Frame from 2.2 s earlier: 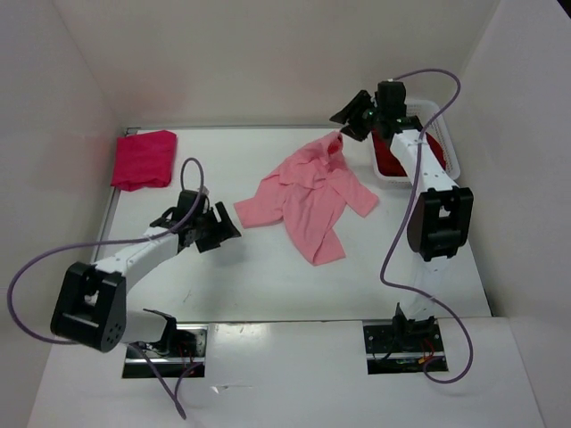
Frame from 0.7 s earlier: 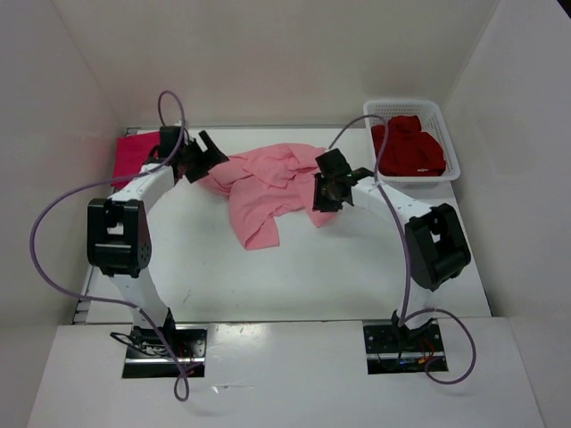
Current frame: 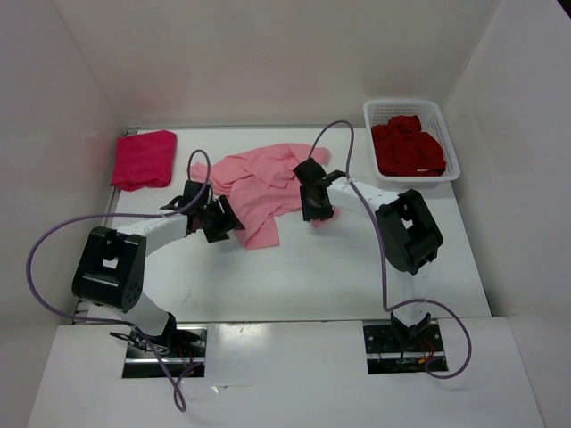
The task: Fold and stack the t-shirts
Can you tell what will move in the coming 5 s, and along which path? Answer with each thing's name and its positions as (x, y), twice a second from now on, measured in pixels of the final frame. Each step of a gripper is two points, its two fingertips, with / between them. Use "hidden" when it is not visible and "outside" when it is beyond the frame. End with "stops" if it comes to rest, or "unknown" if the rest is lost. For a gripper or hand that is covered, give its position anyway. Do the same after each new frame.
pink t-shirt: (266, 184) (265, 183) (257, 188) (255, 191) (256, 191) (256, 191) (257, 190) (263, 183) (270, 177) (287, 194) (272, 167)
robot's left gripper: (230, 236)/(244, 227) (239, 216)/(239, 216) (232, 160)/(239, 160) (201, 233)/(225, 226) (214, 227)/(220, 223) (209, 212)/(213, 209) (214, 208)/(214, 208) (208, 202)/(208, 202) (169, 124)/(169, 124) (139, 87)/(139, 87) (163, 113)/(163, 113)
robot's right gripper: (310, 220)/(320, 219) (314, 222)/(314, 222) (307, 220)/(307, 220) (313, 235)/(313, 235) (319, 228)/(319, 228) (318, 226)/(318, 226) (317, 225)/(317, 225) (316, 217)/(316, 217) (344, 126)/(344, 126) (417, 45)/(417, 45) (339, 85)/(339, 85)

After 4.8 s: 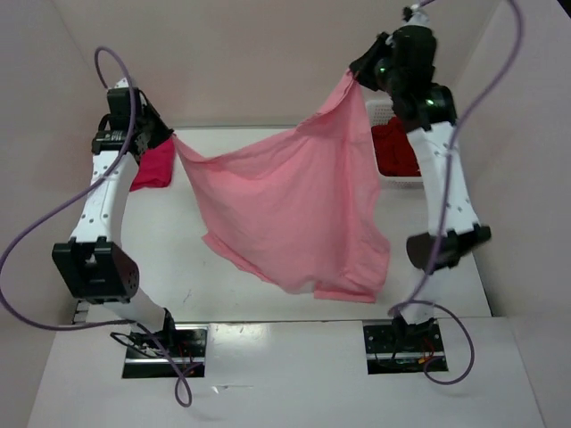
pink t-shirt: (296, 203) (250, 127) (278, 125) (275, 182) (278, 192) (277, 186) (277, 179) (277, 178) (277, 178) (277, 180) (277, 183)
robot's left gripper: (169, 130)/(169, 130) (124, 64)/(124, 64) (141, 118)/(141, 118) (170, 225)/(170, 225) (173, 222)/(173, 222) (179, 197)/(179, 197) (184, 183)/(184, 183) (173, 191)/(178, 186) (175, 217)/(179, 211) (180, 219)/(180, 219) (180, 224)/(180, 224)
robot's right gripper: (351, 64)/(351, 64) (364, 32)/(364, 32) (360, 133)/(360, 133) (354, 231)/(354, 231) (358, 238)/(358, 238) (356, 186)/(356, 186) (351, 159)/(351, 159) (348, 156)/(352, 158) (354, 204)/(357, 206) (359, 217)/(368, 225) (365, 215)/(367, 218)

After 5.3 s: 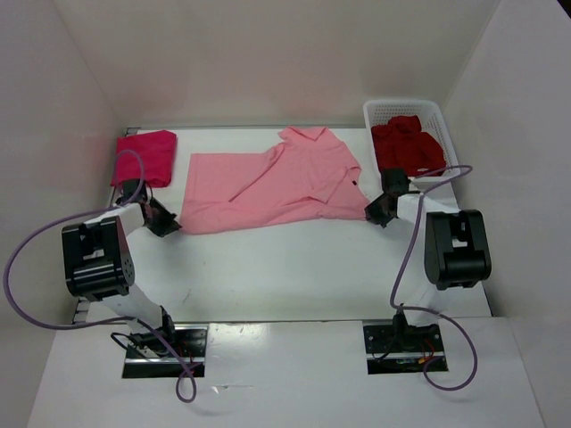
pink t-shirt: (277, 185) (278, 198) (280, 211) (280, 211) (280, 211) (280, 211) (280, 211) (279, 210) (278, 210) (277, 211) (279, 220)
robot's left gripper: (179, 226)/(179, 226) (175, 248)/(175, 248) (164, 238)/(173, 224) (214, 218)/(224, 212) (214, 227)/(223, 221) (208, 231)/(217, 224) (192, 225)/(201, 218) (188, 223)/(197, 215) (235, 232)/(239, 230) (199, 250)/(203, 246) (201, 252)/(204, 250)
robot's right gripper: (369, 218)/(369, 218) (377, 248)/(377, 248) (373, 235)/(374, 236) (327, 228)/(336, 234) (327, 233)/(332, 236) (323, 218)/(323, 218) (315, 200)/(315, 200) (307, 189)/(318, 196) (333, 232)/(333, 232) (338, 243)/(338, 243) (344, 254)/(347, 256)

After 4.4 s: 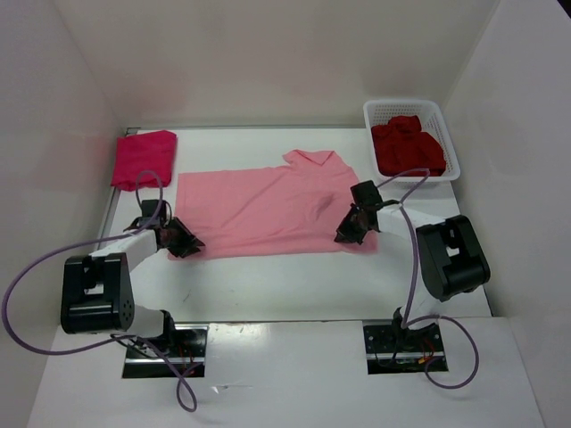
pink t-shirt: (277, 210) (279, 219) (280, 226) stops
robot's left gripper: (200, 249)/(203, 245) (203, 264)/(206, 259) (186, 191)/(189, 188) (176, 180)/(183, 175) (184, 182)/(187, 180) stops
robot's right gripper: (337, 240)/(337, 240) (344, 261)/(346, 262) (333, 202)/(333, 202) (326, 207)/(326, 207) (321, 198)/(327, 202) (318, 181)/(327, 187) (329, 178)/(335, 182) (329, 171)/(334, 175) (335, 174)/(337, 176) (336, 178)/(338, 180) (334, 179)/(334, 179)

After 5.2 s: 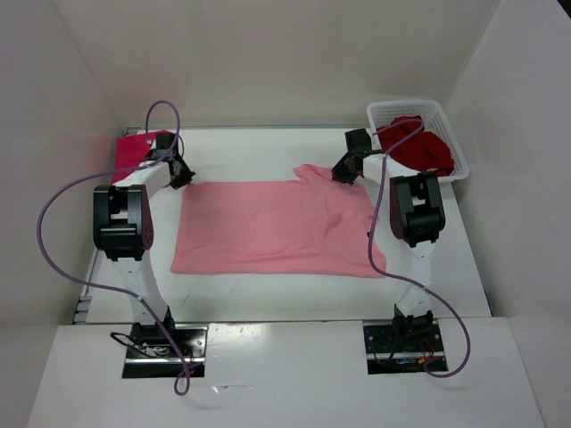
pink t-shirt: (280, 226) (278, 226) (277, 235) (277, 237) (277, 237) (277, 237) (277, 237) (277, 237) (275, 236) (275, 238) (278, 242)
robot's left gripper: (188, 181)/(188, 181) (176, 179)/(176, 179) (167, 187)/(167, 187) (177, 207)/(180, 205) (188, 195)/(190, 192) (186, 197)/(188, 194) (186, 198)/(188, 195) (187, 198)/(188, 197) (184, 195)/(184, 195) (172, 180)/(172, 180) (178, 230)/(178, 230)
robot's right gripper: (334, 178)/(334, 178) (345, 174)/(345, 174) (360, 220)/(360, 220) (364, 242)/(364, 242) (362, 241)/(362, 241) (362, 239)/(362, 239) (360, 239)/(360, 239) (359, 237)/(359, 237) (359, 238)/(359, 238) (366, 224)/(366, 224) (380, 246)/(380, 246)

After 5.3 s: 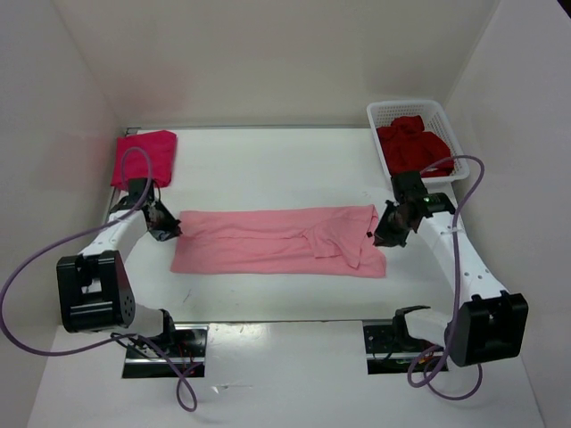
pink t-shirt: (279, 243) (279, 243) (279, 243) (279, 243) (279, 243) (278, 244) (278, 244) (271, 242) (254, 233) stops
robot's left gripper: (178, 233)/(179, 233) (184, 224)/(187, 223) (207, 228)/(210, 226) (210, 232)/(213, 230) (210, 228)/(213, 226) (206, 218)/(210, 215) (249, 225)/(254, 223) (231, 230)/(235, 227) (206, 218)/(210, 214) (216, 217)/(220, 214) (219, 233)/(223, 231)
robot's right gripper: (375, 244)/(375, 244) (326, 250)/(326, 250) (311, 252)/(320, 253) (318, 253)/(318, 253) (310, 256)/(310, 256) (305, 255)/(316, 255) (352, 250)/(357, 252) (345, 253)/(348, 256) (314, 228)/(322, 232) (321, 246)/(328, 250) (319, 249)/(319, 249)

